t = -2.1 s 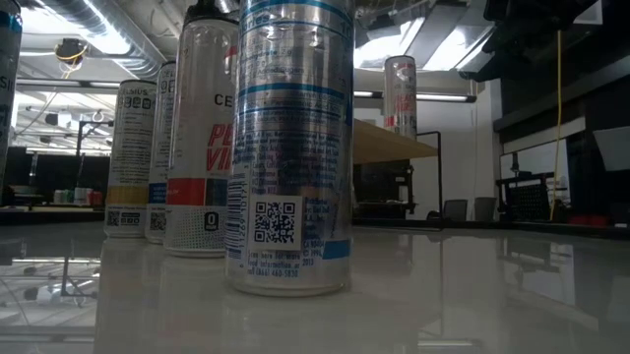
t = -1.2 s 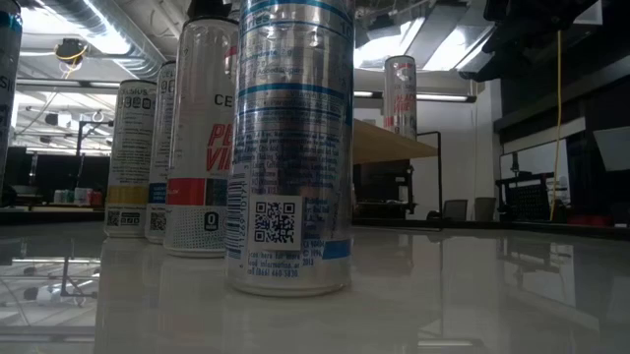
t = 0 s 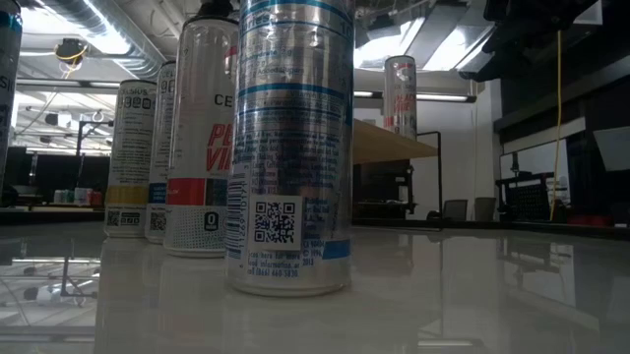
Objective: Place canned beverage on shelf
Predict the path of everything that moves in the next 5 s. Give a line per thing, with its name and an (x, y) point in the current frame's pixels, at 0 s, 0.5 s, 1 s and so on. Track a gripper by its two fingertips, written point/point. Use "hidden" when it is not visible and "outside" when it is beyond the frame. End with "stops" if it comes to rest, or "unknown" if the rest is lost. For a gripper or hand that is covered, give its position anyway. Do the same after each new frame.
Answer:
robot's left gripper: (250, 54)/(267, 36) (262, 46)/(269, 30) (276, 26)/(266, 3) (270, 33)/(257, 12) (271, 37)/(258, 16) (273, 41)/(258, 18) (269, 43)/(261, 16) (260, 49)/(271, 18) (257, 50)/(273, 17) (248, 53)/(273, 20) (246, 52)/(275, 21)

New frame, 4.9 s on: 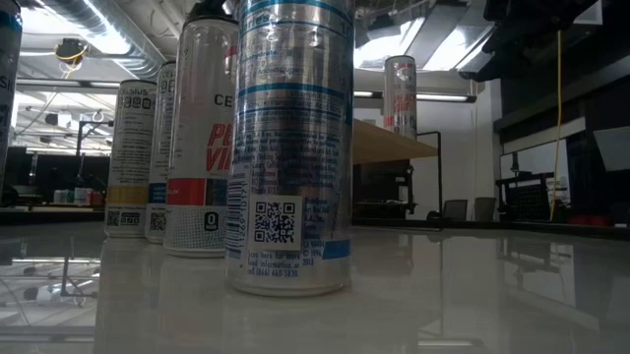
robot's left gripper: (246, 52)/(274, 21) (248, 50)/(272, 24) (257, 47)/(271, 21) (267, 29)/outside (267, 31)/(257, 1) (268, 33)/(258, 0) (269, 35)/(260, 6) (269, 37)/(262, 6) (269, 38)/(263, 8) (269, 38)/(263, 9) (265, 44)/(269, 17)

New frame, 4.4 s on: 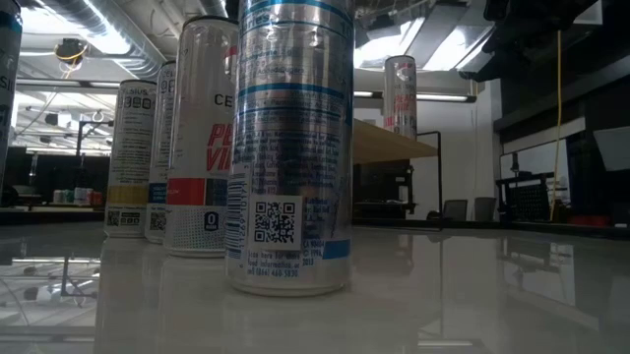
robot's left gripper: (269, 38)/(263, 8) (265, 44)/(269, 17) (265, 44)/(269, 18) (265, 45)/(269, 19) (271, 42)/(276, 16) (279, 30)/(288, 2) (265, 14)/outside outside (265, 13)/outside (264, 22)/(283, 3) (259, 28)/(278, 11)

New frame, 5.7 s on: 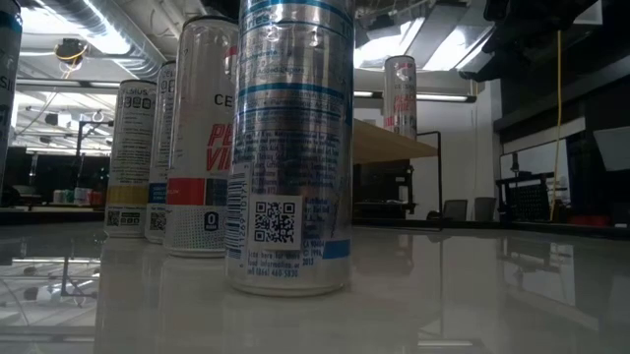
white and red Celsius can: hidden hidden hidden hidden hidden hidden (346, 77) (347, 85) (346, 88) (345, 90) (345, 93)
robot's left gripper: (261, 40)/(279, 26) (263, 38)/(278, 26) (277, 33)/(286, 20) (307, 36)/(311, 22) (321, 35)/(323, 26) (331, 59)/(332, 49) (343, 54)/(345, 44) (348, 67)/(350, 57) (347, 74)/(348, 65) (350, 77)/(352, 69) (351, 77)/(353, 68)

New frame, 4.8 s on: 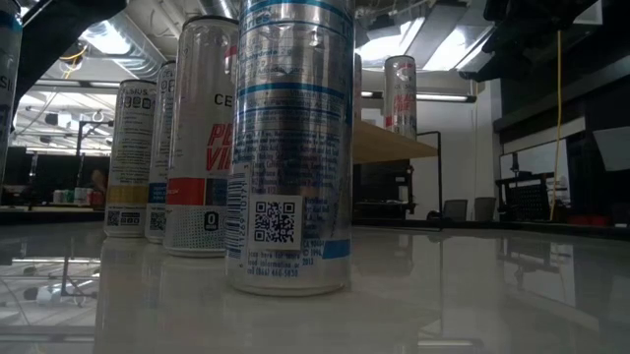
white and red Celsius can: (345, 91) (346, 95) (346, 99) (346, 99) (346, 99) (346, 99) (346, 99) (346, 99) (353, 99) (357, 99) (359, 99)
robot's left gripper: (351, 77)/(352, 68) (351, 77)/(353, 67) (352, 75)/(356, 69) (353, 75)/(356, 68) (352, 64)/(356, 57) (328, 44)/(334, 42) (318, 85)/(323, 79) (321, 115)/(325, 113) (335, 106)/(339, 104) stops

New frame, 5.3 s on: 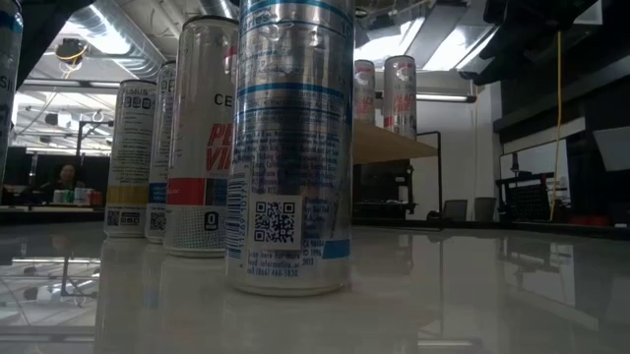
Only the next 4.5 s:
white and red Celsius can: (359, 99) (368, 102) (370, 103) (372, 105) stops
robot's left gripper: (343, 109)/(347, 107) (353, 105)/(357, 102) (343, 111)/(348, 110) (354, 106)/(359, 104) (356, 109)/(361, 108) (333, 87)/(337, 84) (329, 27)/(331, 18) (332, 10)/outside (332, 7)/outside (324, 26)/outside

